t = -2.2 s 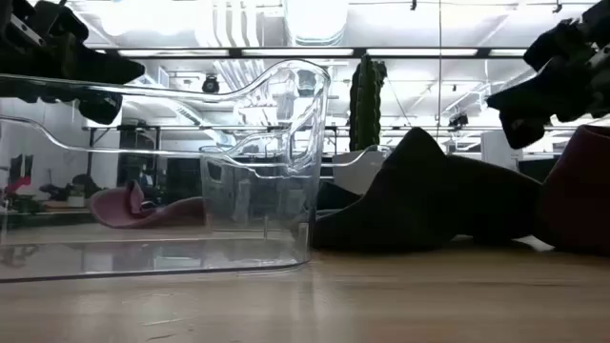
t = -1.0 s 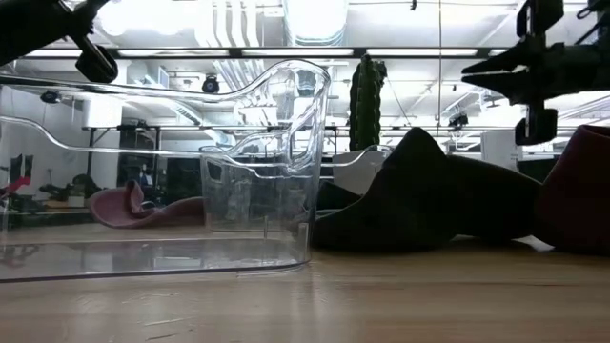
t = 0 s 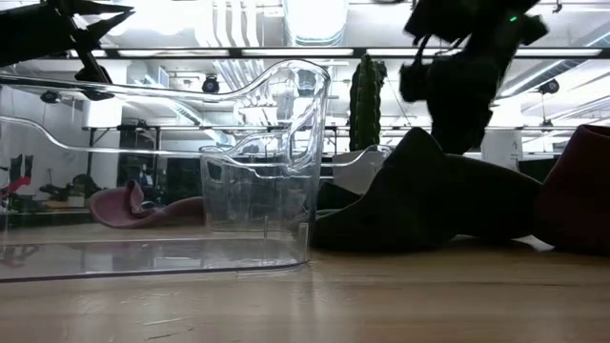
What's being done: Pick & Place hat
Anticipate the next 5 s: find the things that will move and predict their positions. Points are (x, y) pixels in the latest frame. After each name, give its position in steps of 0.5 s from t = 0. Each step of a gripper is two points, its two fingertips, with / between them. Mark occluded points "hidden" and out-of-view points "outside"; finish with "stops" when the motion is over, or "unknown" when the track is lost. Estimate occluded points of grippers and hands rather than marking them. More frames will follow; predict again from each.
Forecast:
dark green cap: (427, 198) (425, 199) (416, 191) (381, 138) (304, 78) (282, 143) (286, 168) (291, 193) stops
robot's left gripper: outside outside outside (142, 0)/(142, 0) (142, 1)/(142, 1) (142, 1)/(142, 1) (142, 1)/(142, 1) (142, 1)/(142, 1) (143, 4)/(143, 4) (147, 7)/(147, 7) (181, 8)/outside
robot's right gripper: (427, 174)/(428, 179) (434, 209)/(429, 212) (444, 196)/(444, 196) (449, 89)/(449, 89) (375, 51)/(375, 51) (337, 116)/(337, 116) (338, 157)/(338, 157) (340, 130)/(342, 138) (358, 34)/(360, 61) (377, 48)/(381, 76) (365, 55)/(371, 83)

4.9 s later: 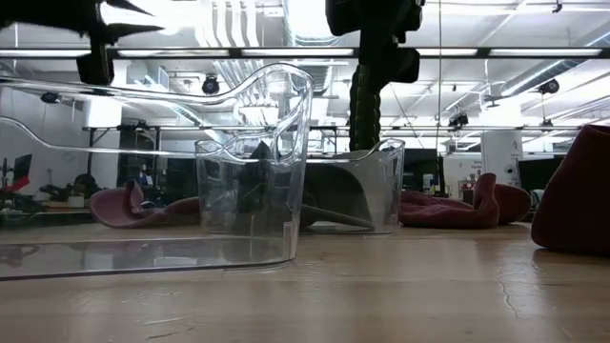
maroon cap: (154, 207) (154, 207) (154, 207) (154, 207) (154, 207) (153, 207) (152, 207) (152, 207) (141, 208) stops
robot's left gripper: (175, 15)/(175, 8) (212, 5)/outside (241, 77)/(249, 68) (266, 128)/(274, 123) (267, 169)/(274, 167) (263, 175)/(268, 174) (268, 170)/(271, 169) (263, 178)/(267, 177) (254, 189)/(258, 188) (257, 187)/(261, 186) (260, 184)/(260, 184)
robot's right gripper: (367, 61)/(372, 88) outside outside outside outside outside outside outside outside stops

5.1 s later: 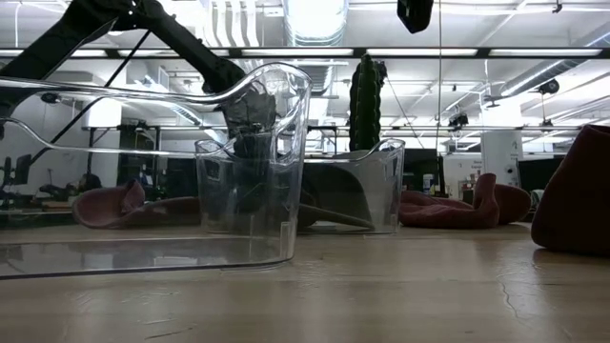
dark green cap: (257, 198) (252, 168) (261, 154) (274, 144) (286, 134) (291, 150) (293, 169) stops
robot's left gripper: (259, 182)/(259, 182) (259, 128)/(259, 128) (257, 66)/(257, 66) (279, 34)/(279, 33) (298, 84)/(298, 84) (308, 137)/(308, 137) (324, 134)/(326, 129) (325, 100)/(330, 92) (321, 49)/(326, 37) (326, 27)/(331, 12) (327, 26)/(331, 11)
robot's right gripper: outside outside outside outside outside outside outside outside outside/(582, 35) outside outside

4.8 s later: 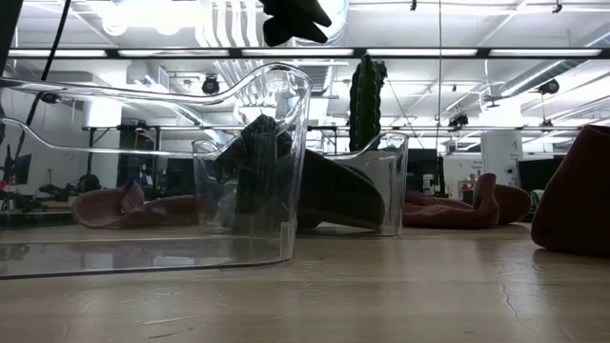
maroon cap: (587, 193) (585, 194) (582, 201) (565, 143) (508, 31) (415, 0) (266, 11) (157, 91) (122, 140) (128, 158) (133, 176)
clear plastic bin: (149, 174) (149, 174) (149, 174) (149, 174) (149, 174) (149, 174) (149, 174) (160, 171) (166, 170) stops
robot's left gripper: (327, 26)/(332, 11) (326, 26)/(331, 11) (326, 26)/(331, 11) (330, 10)/outside outside outside outside outside outside outside outside
robot's right gripper: outside outside outside outside outside outside outside (215, 89)/(215, 90) (203, 70)/(203, 85) (256, 31)/(254, 54) outside

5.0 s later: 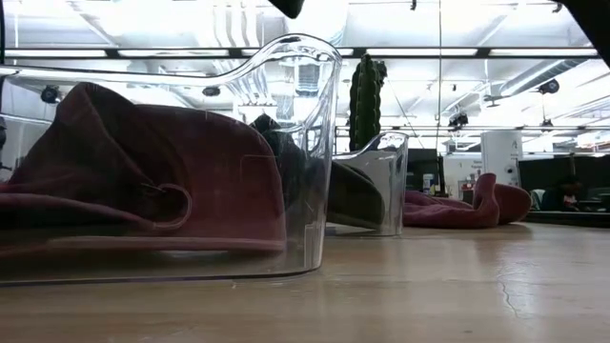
robot's right gripper: outside outside (374, 58)/(374, 58) (475, 120)/(475, 122) (500, 150)/(497, 147) (505, 181)/(502, 172) (520, 210)/(515, 197) (512, 203)/(511, 203) (505, 172)/(503, 171) (496, 183)/(481, 173) (496, 209)/(476, 193)

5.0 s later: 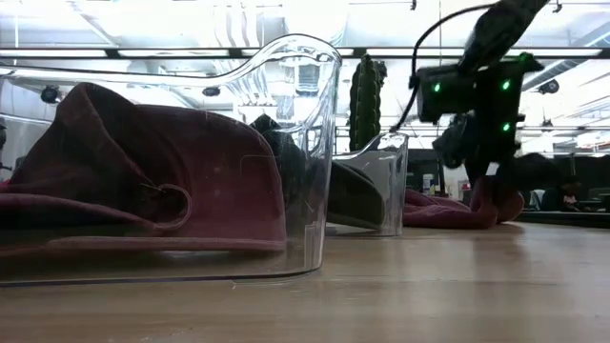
maroon cap: (133, 176) (133, 176) (133, 176) (133, 176) (133, 176) (133, 176) (135, 177) (142, 181) (148, 183) stops
maroon cap: (460, 207) (472, 195) (479, 149) (448, 81) (389, 48) (300, 37) (226, 43) (201, 104) (148, 119) stops
robot's left gripper: outside outside outside outside outside outside outside outside outside outside (173, 68)/(187, 61)
robot's right gripper: (496, 209)/(476, 193) (500, 208)/(500, 208) (488, 136)/(488, 136) (458, 68)/(458, 68) outside outside outside (242, 49)/(243, 51) outside outside outside

